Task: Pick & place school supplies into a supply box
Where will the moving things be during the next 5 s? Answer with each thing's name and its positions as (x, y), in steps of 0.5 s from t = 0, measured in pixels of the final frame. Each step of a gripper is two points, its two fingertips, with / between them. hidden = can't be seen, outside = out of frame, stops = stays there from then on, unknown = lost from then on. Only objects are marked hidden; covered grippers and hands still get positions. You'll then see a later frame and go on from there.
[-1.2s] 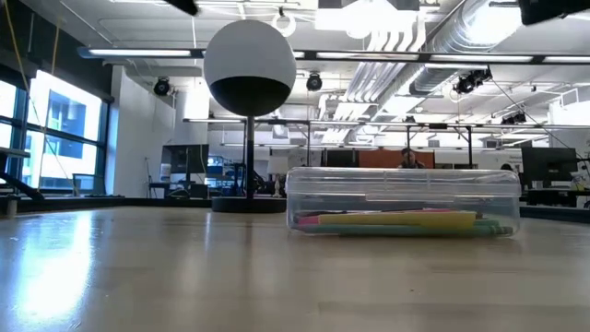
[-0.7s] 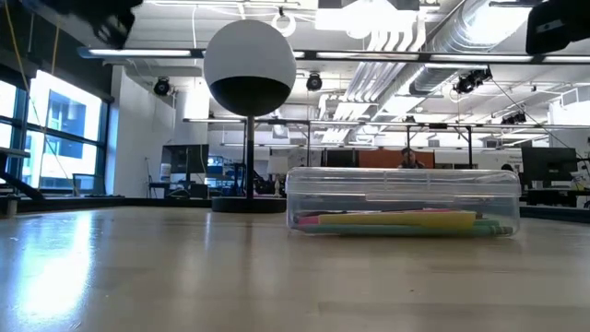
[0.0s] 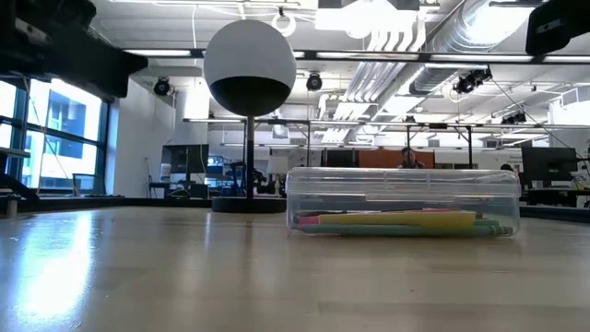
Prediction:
robot's left gripper: (144, 48)/(140, 45) (139, 96)/(136, 94) stops
robot's right gripper: outside (555, 19)/(555, 19) (573, 1)/(573, 1) (475, 72)/(475, 72) stops

